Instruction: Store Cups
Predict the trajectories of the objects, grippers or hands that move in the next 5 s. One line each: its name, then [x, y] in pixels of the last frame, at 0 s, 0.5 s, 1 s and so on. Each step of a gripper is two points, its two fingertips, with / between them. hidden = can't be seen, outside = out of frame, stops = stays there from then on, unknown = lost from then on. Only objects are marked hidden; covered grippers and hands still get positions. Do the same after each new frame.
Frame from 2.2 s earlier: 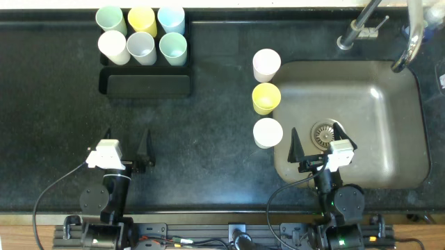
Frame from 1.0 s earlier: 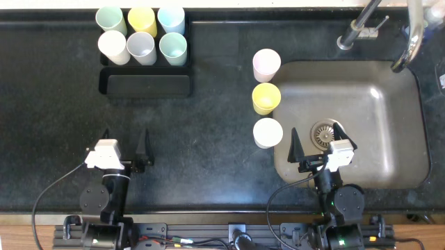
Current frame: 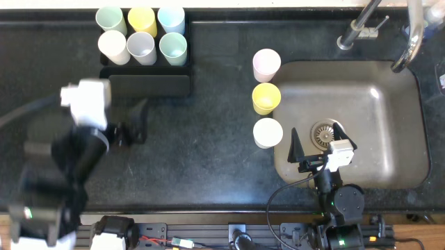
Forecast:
pink cup: [266, 65] [266, 65] [266, 65] [266, 65] [266, 65] [266, 66] [266, 67] [192, 48] [108, 66] [108, 76] [107, 74]
left gripper: [94, 97]/[146, 99] [147, 61]/[192, 63] [222, 58]/[259, 61] [232, 62]/[266, 65] [242, 66]/[270, 68] [247, 67]/[264, 68] [252, 69]/[257, 69] [179, 54]/[183, 53] [96, 72]/[100, 71] [97, 81]/[101, 80] [97, 78]/[101, 77]

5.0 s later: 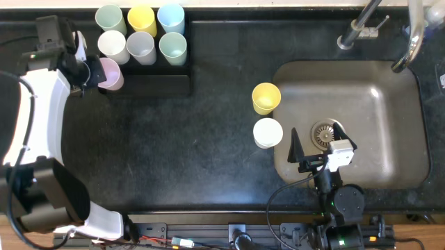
yellow cup: [266, 99] [266, 99] [266, 99] [266, 99] [266, 99] [266, 99] [265, 99] [264, 99] [236, 89] [127, 47] [131, 68]
left gripper: [97, 78]/[101, 77] [92, 79]/[105, 77] [88, 80]/[109, 77] [96, 82]/[125, 78] [155, 85]/[189, 84] [206, 89]/[243, 90] [229, 96]/[257, 97] [250, 100]/[254, 101] [222, 91]/[227, 92] [115, 51]/[119, 52] [120, 70]/[124, 71]

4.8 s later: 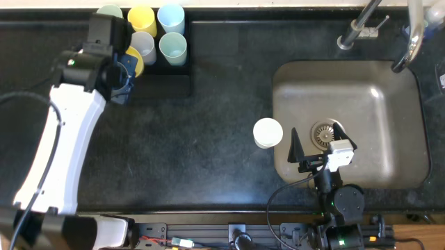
yellow cup: [127, 63] [137, 76] [140, 78] stops
left gripper: [115, 65]/[120, 66] [126, 78]/[130, 78] [129, 79]/[133, 80] [122, 77]/[143, 82] [103, 70]/[138, 76] [42, 31]/[90, 14] [90, 100]/[137, 104] [109, 122]/[152, 127] [112, 127]/[152, 130] stops

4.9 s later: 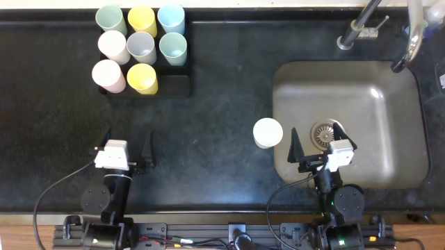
white cup: [268, 133] [268, 133] [268, 133] [268, 133] [268, 133] [268, 133] [268, 133] [262, 127] [234, 101] [207, 75] [190, 74]
right gripper: [293, 127]/[334, 123] [293, 127]/[334, 123] [293, 127]/[334, 123] [293, 128]/[334, 124] [293, 130]/[334, 126] [286, 129]/[325, 125] [273, 128]/[303, 123] [267, 119]/[289, 115] [242, 98]/[256, 95] [216, 76]/[222, 75] [200, 75]/[204, 74]

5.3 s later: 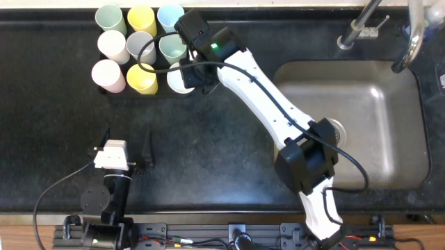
right gripper: [191, 77]/[195, 76] [190, 78]/[194, 78] [188, 79]/[196, 78] [203, 72]/[230, 67] [289, 59]/[336, 53] [300, 116]/[347, 112] [296, 127]/[340, 121] [293, 128]/[335, 123] stops

